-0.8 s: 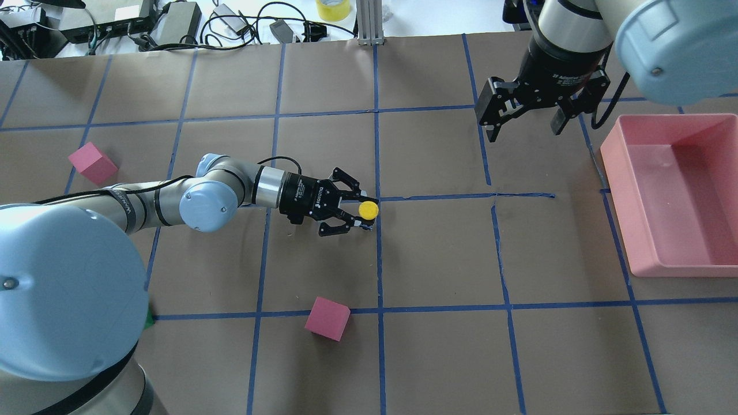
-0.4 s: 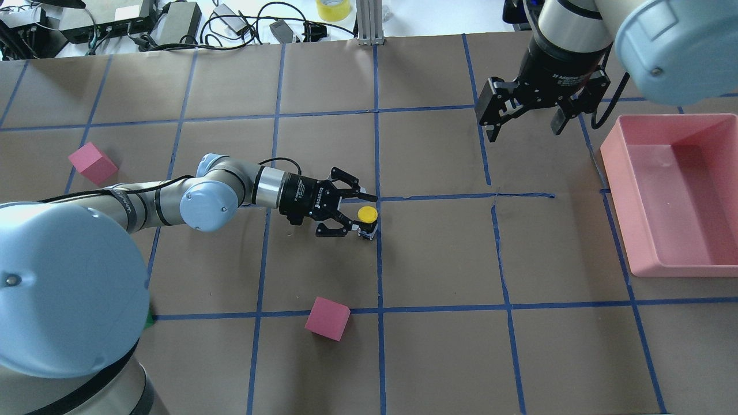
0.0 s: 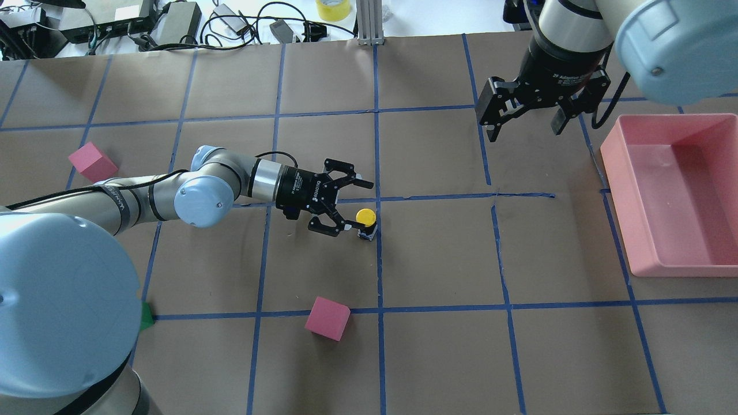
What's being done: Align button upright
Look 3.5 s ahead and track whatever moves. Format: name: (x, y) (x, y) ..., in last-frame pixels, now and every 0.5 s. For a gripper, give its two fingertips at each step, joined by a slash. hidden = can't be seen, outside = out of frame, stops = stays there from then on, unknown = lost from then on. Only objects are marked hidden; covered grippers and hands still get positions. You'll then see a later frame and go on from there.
robot's left gripper: (363, 226)/(371, 189) (338, 195)/(348, 154) (283, 154)/(299, 111) (219, 154)/(255, 123) (153, 141)/(205, 128) (138, 146)/(196, 135) (164, 148)/(222, 140) (165, 150)/(225, 143)

